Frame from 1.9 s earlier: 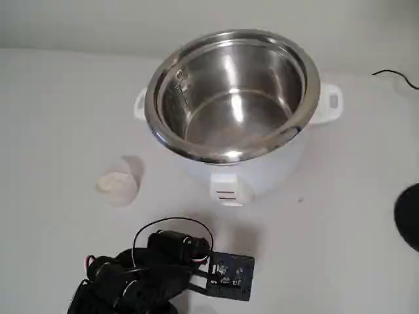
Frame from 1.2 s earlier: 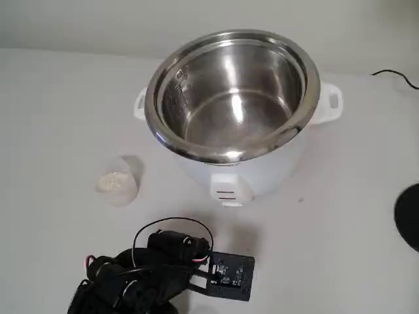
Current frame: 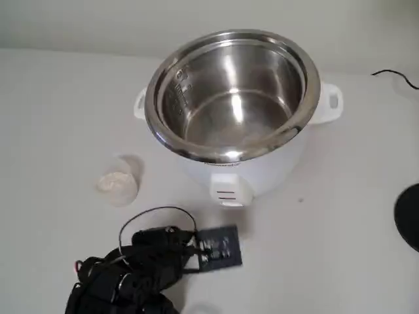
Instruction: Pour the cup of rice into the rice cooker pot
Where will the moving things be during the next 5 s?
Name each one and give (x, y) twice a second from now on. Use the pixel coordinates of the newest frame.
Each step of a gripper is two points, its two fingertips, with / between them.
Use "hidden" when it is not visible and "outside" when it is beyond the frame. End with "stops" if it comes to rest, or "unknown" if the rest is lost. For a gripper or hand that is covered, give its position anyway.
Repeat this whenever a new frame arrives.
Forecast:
translucent plastic cup: (116, 181) (116, 181) (116, 181) (116, 181) hidden hidden (117, 179) (119, 170) (119, 167) (111, 148) (100, 109)
white rice: (116, 186) (116, 186) (116, 186) (116, 186) hidden hidden hidden (120, 173) (120, 171) (112, 152) (101, 112)
black robot gripper: (186, 234)/(191, 240) (136, 235)/(145, 239) (103, 230)/(139, 213) (70, 224)/(133, 187) (71, 212)/(137, 176) (80, 200)/(143, 169) (87, 193)/(144, 164) (100, 178)/(143, 160) (101, 175)/(143, 158) (92, 155)/(135, 138) (80, 112)/(123, 98)

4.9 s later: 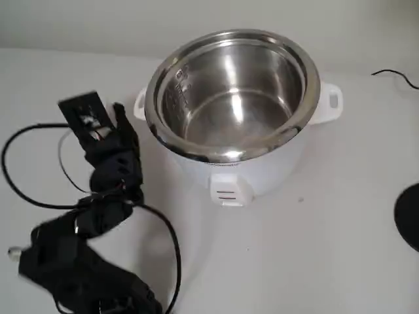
translucent plastic cup: (94, 117) (127, 77) (160, 37) (189, 27) (202, 44) (213, 43) (147, 53) (80, 62) (77, 133) (99, 163) (109, 162)
white rice: (94, 120) (126, 81) (157, 41) (185, 39) (209, 62) (244, 114) (242, 116) stops
black robot gripper: (74, 122)/(117, 103) (102, 75)/(147, 74) (130, 28)/(177, 45) (161, 0)/(196, 51) (192, 12)/(199, 71) (227, 22)/(199, 69) (139, 38)/(151, 74) (51, 53)/(103, 79) (50, 138)/(103, 137) (79, 172)/(122, 160) (91, 172)/(132, 156)

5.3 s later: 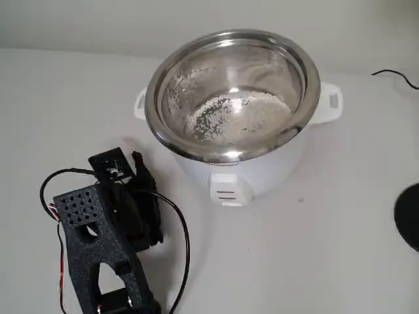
black robot gripper: (94, 169)/(136, 152) (87, 188)/(146, 158) (71, 194)/(152, 160) (66, 171)/(157, 164) (78, 145)/(169, 185) (174, 184)/(197, 233) (196, 205)/(201, 244) (190, 219)/(195, 242) (185, 233)/(189, 240) stops

